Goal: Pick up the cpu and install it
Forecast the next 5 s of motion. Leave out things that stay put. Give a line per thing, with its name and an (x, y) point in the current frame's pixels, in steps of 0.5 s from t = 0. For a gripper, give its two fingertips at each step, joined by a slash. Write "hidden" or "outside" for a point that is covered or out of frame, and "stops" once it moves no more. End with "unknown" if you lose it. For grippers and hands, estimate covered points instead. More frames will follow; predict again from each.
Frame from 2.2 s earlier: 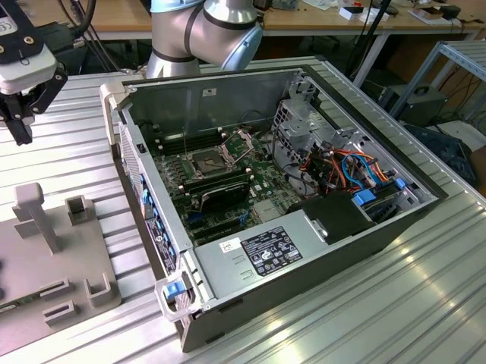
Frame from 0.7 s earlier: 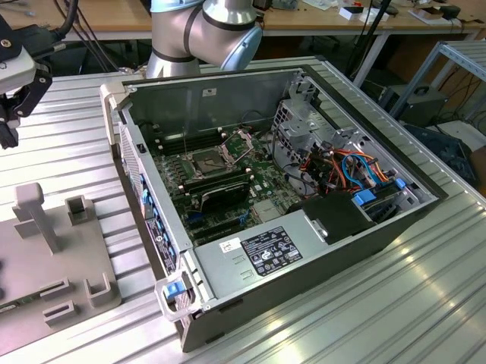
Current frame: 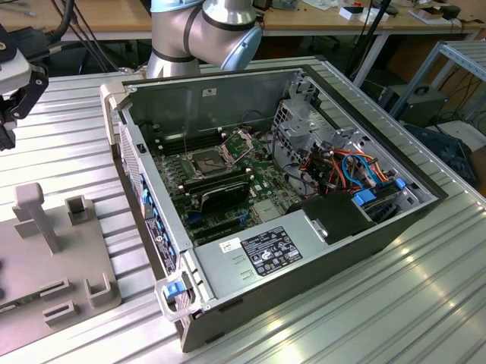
gripper: (14, 145)/(13, 145) (7, 147)/(7, 148) (3, 149)/(3, 150) (3, 150)/(2, 150) (3, 150)/(2, 150) (4, 151)/(3, 151) (4, 152)/(3, 152) (4, 152)/(3, 152) (5, 154)/(5, 154) (6, 155)/(5, 155) (7, 159)/(6, 159)

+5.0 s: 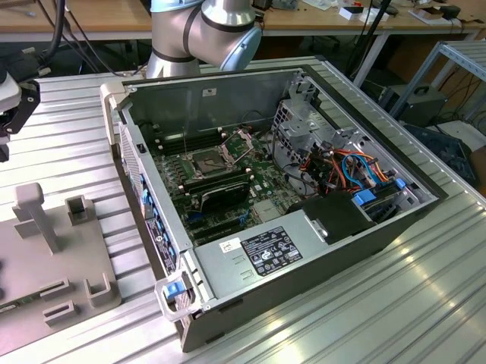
gripper: (7, 159)/(6, 159) (7, 159)/(7, 160) (8, 162)/(8, 163) (10, 167)/(10, 167) (11, 169)/(10, 169) (7, 173)/(6, 174) outside outside outside outside outside

